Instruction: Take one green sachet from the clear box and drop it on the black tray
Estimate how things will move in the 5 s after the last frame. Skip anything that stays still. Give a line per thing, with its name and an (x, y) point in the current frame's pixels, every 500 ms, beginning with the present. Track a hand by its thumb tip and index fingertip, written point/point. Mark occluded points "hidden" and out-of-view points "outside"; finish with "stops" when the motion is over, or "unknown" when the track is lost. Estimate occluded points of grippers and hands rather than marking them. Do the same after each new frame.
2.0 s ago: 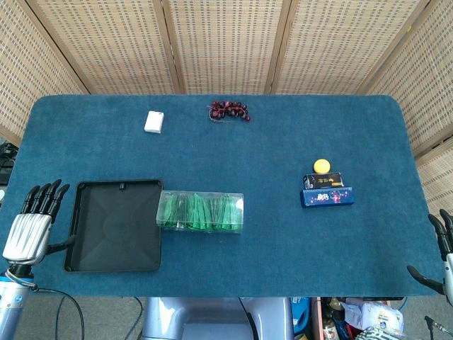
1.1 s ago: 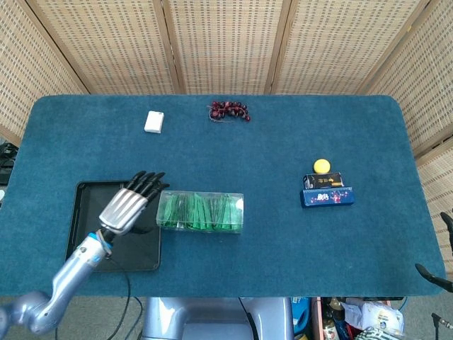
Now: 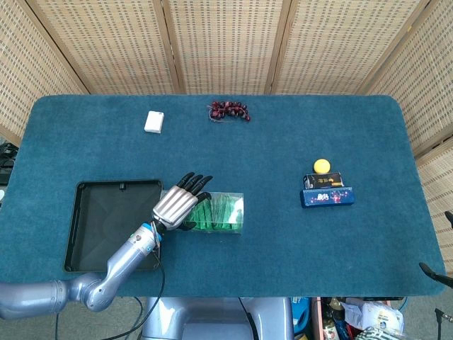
clear plastic box with hinged lid: (200, 212) (200, 212) (201, 210) (201, 205) (201, 204) (201, 203) (200, 200) (200, 195) stops
left robot hand: (195, 223)/(210, 198) (196, 213)/(209, 196) (193, 192)/(201, 180) (189, 185)/(196, 176) (185, 183)/(190, 175) (184, 185)/(188, 178) (182, 182)/(186, 176) (175, 172)/(176, 150) (179, 172)/(185, 154) (195, 188)/(203, 181) (198, 198)/(204, 193)

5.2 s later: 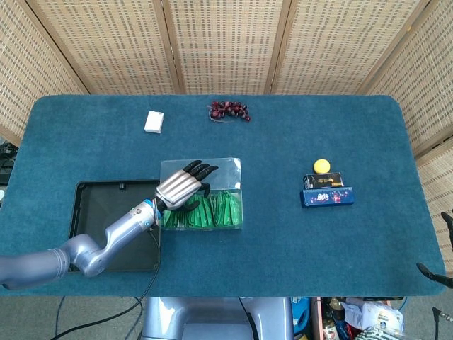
green sachet: (210, 210) (210, 210) (210, 210) (210, 210) (210, 210) (210, 210) (210, 210) (210, 208) (199, 195) (157, 199) (109, 226)
left robot hand: (199, 202)/(205, 197) (201, 200)/(208, 195) (202, 200)/(208, 195) (202, 200)/(208, 196) (203, 201)/(207, 198) (204, 202)/(208, 199) (205, 201)/(208, 198) (205, 196)/(207, 193) (190, 184)/(192, 181) (142, 189)/(144, 186) (94, 221)/(95, 199)
right robot hand: (417, 264)/(442, 213) (418, 264)/(443, 213) (418, 264)/(443, 212) (417, 263)/(442, 212) (417, 263)/(442, 212) (417, 263)/(442, 212) (417, 264)/(441, 213) (416, 265)/(439, 213) (413, 266)/(436, 214) (408, 269)/(430, 216) (404, 270)/(425, 217)

